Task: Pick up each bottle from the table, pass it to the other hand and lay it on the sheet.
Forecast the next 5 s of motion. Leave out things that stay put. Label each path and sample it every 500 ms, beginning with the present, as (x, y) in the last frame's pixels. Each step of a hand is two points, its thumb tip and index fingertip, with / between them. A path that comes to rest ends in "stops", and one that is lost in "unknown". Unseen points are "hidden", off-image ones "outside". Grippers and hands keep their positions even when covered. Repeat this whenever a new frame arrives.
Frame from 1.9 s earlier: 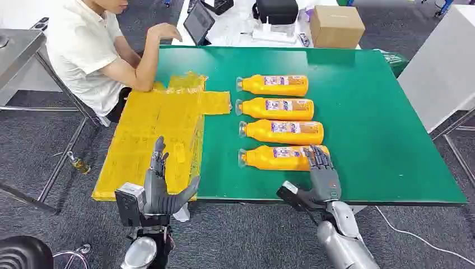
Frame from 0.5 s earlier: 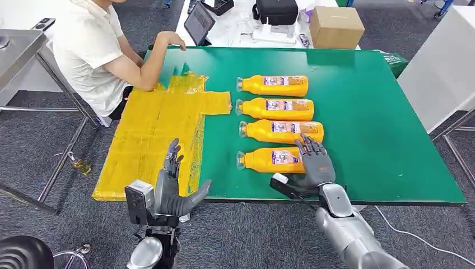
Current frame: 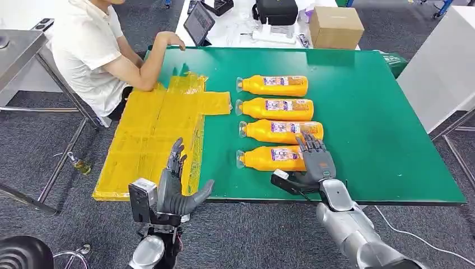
orange detergent bottle: (281, 158) (281, 156) (275, 146) (258, 147) (234, 148) (215, 158) (206, 161) (204, 160) (202, 158) (195, 152) (178, 142)
left robot hand: (212, 181)/(181, 138) (213, 179)/(183, 137) (212, 177)/(182, 137) (216, 184)/(193, 149) (230, 189)/(207, 147) (228, 179)/(201, 152) (223, 172)/(197, 152) (220, 170)/(195, 150) (218, 170)/(193, 149) (207, 159)/(182, 138) (195, 155)/(165, 134)
right robot hand: (289, 175)/(298, 137) (293, 172)/(298, 143) (292, 163)/(295, 141) (257, 175)/(271, 148) (233, 181)/(248, 155) (223, 185)/(232, 155) (216, 187)/(226, 155) (212, 191)/(223, 144) (212, 192)/(220, 141) (218, 191)/(221, 144) (260, 173)/(283, 120)
person's right hand: (175, 44)/(185, 50) (176, 45)/(185, 51) (174, 39)/(182, 41) (176, 32)/(182, 32) (178, 30)/(184, 31) stops

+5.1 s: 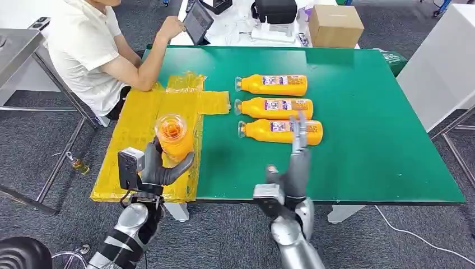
orange detergent bottle: (174, 140) (175, 138) (176, 146) (178, 153) (182, 156) (183, 157) (187, 156) (182, 133) (171, 94) (173, 80) (174, 72)
orange detergent bottle: (282, 132) (282, 132) (282, 132) (282, 132) (282, 132) (287, 148) (291, 160) (291, 161) (291, 159) (290, 156) (287, 152)
left robot hand: (192, 155)/(162, 134) (181, 153)/(173, 124) (181, 157)/(186, 130) (192, 168)/(197, 136) (208, 184)/(211, 140) (204, 175)/(180, 126) (186, 164)/(144, 120) (181, 163)/(138, 121) (186, 163)/(144, 121) (192, 161)/(150, 117) (196, 160)/(157, 116)
right robot hand: (271, 168)/(298, 114) (322, 161)/(360, 110) (321, 164)/(352, 116) (309, 166)/(332, 124) (303, 169)/(324, 127) (280, 177)/(308, 135) (287, 189)/(309, 150) (311, 188)/(324, 151) (312, 180)/(320, 144) (309, 173)/(316, 144) (305, 168)/(311, 144)
person's right hand: (179, 30)/(186, 30) (179, 30)/(186, 30) (179, 30)/(186, 31) (191, 39)/(198, 42) (225, 61)/(230, 68) (248, 119)/(252, 130) (250, 147)/(253, 161) (225, 125)/(227, 141) (206, 96)/(208, 107) (207, 91)/(209, 99) (208, 88)/(210, 94)

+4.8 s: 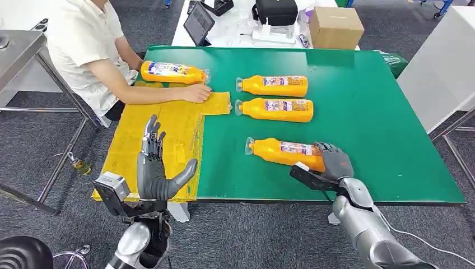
orange detergent bottle: (290, 154) (283, 149) (260, 147) (214, 165) (206, 168) (194, 160) (183, 152) (172, 147) (160, 145) (159, 146) (163, 148)
left robot hand: (195, 161)/(154, 115) (198, 160)/(161, 117) (211, 182)/(196, 151) (218, 180)/(191, 155) (220, 178)/(197, 141) (210, 170)/(183, 140) (200, 162)/(168, 138) (188, 157)/(162, 136) (175, 157)/(169, 131) (175, 159)/(179, 130) (183, 161)/(189, 130)
right robot hand: (307, 169)/(314, 143) (303, 166)/(307, 144) (269, 176)/(281, 146) (229, 192)/(237, 158) (222, 196)/(229, 162) (222, 194)/(235, 155) (223, 192)/(241, 148) (236, 182)/(266, 138) (269, 158)/(319, 122) (278, 151)/(334, 118) (272, 156)/(325, 122)

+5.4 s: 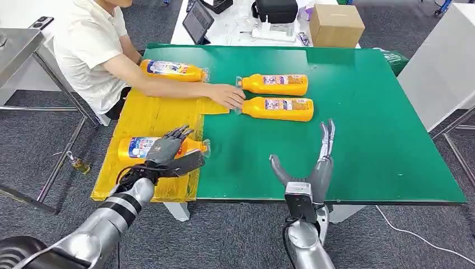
orange detergent bottle: (163, 149) (163, 149) (163, 149) (164, 129) (167, 87) stops
orange detergent bottle: (275, 108) (281, 135) (286, 161) (286, 162) (286, 162) (285, 159) (282, 155) (274, 154) (259, 148) (242, 145) (209, 159)
left robot hand: (186, 161)/(189, 127) (194, 167)/(182, 124) (203, 173)/(176, 122) (214, 178)/(187, 125) (224, 186)/(199, 129) (228, 188)/(205, 130) (232, 188)/(209, 128) (229, 182)/(205, 129) (219, 176)/(196, 136) (215, 174)/(192, 144) (223, 169)/(198, 141)
right robot hand: (272, 157)/(323, 123) (270, 165)/(314, 129) (268, 173)/(305, 134) (286, 179)/(303, 142) (297, 178)/(310, 142) (297, 176)/(306, 143) (294, 172)/(301, 143) (288, 170)/(291, 143) (273, 170)/(278, 142) (254, 172)/(264, 141) (226, 183)/(230, 150)
person's right hand: (242, 91)/(244, 102) (246, 121)/(249, 131) (250, 150)/(255, 160) (206, 117)/(208, 137) (201, 92)/(202, 103) (200, 113)/(198, 120) (201, 110)/(199, 117) stops

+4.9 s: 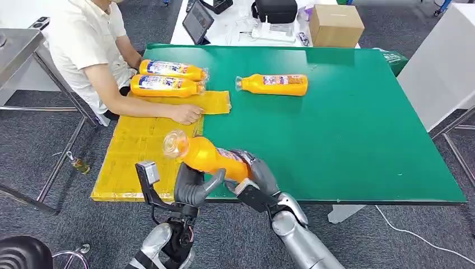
orange detergent bottle: (210, 159) (204, 157) (201, 155) (192, 158) (170, 163) (143, 155) (152, 154) (167, 158) (168, 158) (168, 158) (167, 153)
orange detergent bottle: (273, 85) (273, 85) (273, 85) (273, 85) (273, 85) (273, 85) (273, 85) (273, 85) (274, 85) (276, 103) (279, 167)
left robot hand: (223, 170)/(197, 144) (222, 165)/(204, 137) (219, 161)/(201, 140) (209, 166)/(184, 143) (184, 178)/(169, 147) (154, 167)/(154, 141) (164, 167)/(168, 138) (183, 178)/(195, 137) (189, 177)/(197, 134) (204, 173)/(197, 125) (214, 200)/(193, 141)
right robot hand: (227, 183)/(232, 151) (222, 183)/(224, 148) (216, 188)/(221, 146) (223, 199)/(232, 147) (256, 203)/(271, 150) (288, 190)/(313, 140) (275, 190)/(295, 145) (268, 191)/(286, 147) (267, 193)/(284, 149) (269, 196)/(289, 154) (283, 193)/(316, 158)
person's right hand: (203, 110)/(200, 117) (203, 110)/(200, 117) (183, 70)/(183, 72) (154, 11)/(157, 6) outside outside (132, 20)/(145, 27) (175, 51)/(185, 46) (231, 86)/(243, 81) (242, 106)/(257, 95) (241, 158)/(252, 149)

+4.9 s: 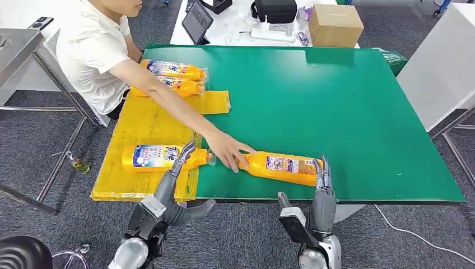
orange detergent bottle: (168, 158) (166, 137) (164, 116) (163, 106) stops
orange detergent bottle: (279, 167) (280, 164) (280, 162) (281, 161) (281, 161) (278, 158) (278, 156) (251, 146) (232, 144) (215, 147) (198, 153)
left robot hand: (214, 201)/(194, 143) (216, 195)/(192, 137) (218, 188)/(189, 131) (222, 186)/(193, 129) (226, 188)/(202, 130) (227, 185)/(204, 129) (228, 183)/(206, 127) (212, 179)/(200, 137) (219, 182)/(199, 142) (218, 179)/(198, 142) (212, 174)/(196, 140)
right robot hand: (281, 194)/(315, 160) (292, 188)/(317, 152) (302, 183)/(318, 144) (303, 180)/(314, 140) (297, 178)/(306, 140) (295, 174)/(302, 144) (295, 172)/(301, 145) (270, 171)/(277, 143) (251, 169)/(259, 138) (234, 173)/(243, 140) (221, 179)/(227, 145)
person's right hand: (245, 162)/(256, 152) (224, 140)/(234, 136) (203, 117)/(213, 120) (180, 88)/(190, 89) (157, 54)/(165, 48) (132, 78)/(137, 77) (130, 84)/(136, 83) stops

